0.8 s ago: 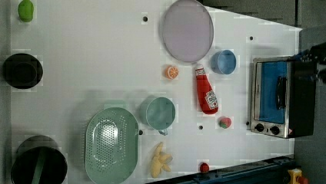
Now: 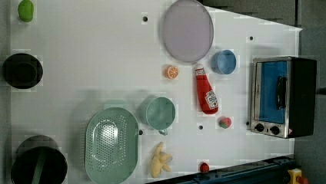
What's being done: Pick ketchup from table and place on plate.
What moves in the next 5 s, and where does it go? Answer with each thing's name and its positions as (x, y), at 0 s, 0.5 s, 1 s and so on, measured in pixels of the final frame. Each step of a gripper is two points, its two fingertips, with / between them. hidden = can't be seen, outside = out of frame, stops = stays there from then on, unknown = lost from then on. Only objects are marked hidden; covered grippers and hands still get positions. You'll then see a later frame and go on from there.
red ketchup bottle: (206, 91) (206, 91) (206, 91) (206, 91) (206, 92) (208, 92) (209, 93) (239, 92) (270, 71) (255, 46) (230, 39)
black robot gripper: (316, 91)/(320, 93) (282, 92)/(286, 93) (248, 93)/(253, 93) (224, 97)/(229, 96) (211, 101)/(217, 100) (205, 103)/(215, 102) (200, 106)/(212, 104) (227, 107)/(239, 105) (254, 87)/(268, 87) (239, 62)/(253, 61) (216, 52)/(229, 52)

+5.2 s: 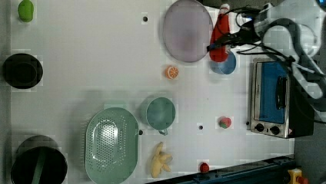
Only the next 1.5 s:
red ketchup bottle: (221, 36) (205, 29) (199, 27) (199, 27)
black robot gripper: (207, 48)/(220, 48) (192, 40)/(205, 40) (190, 36)/(207, 38) (218, 33)/(234, 45)

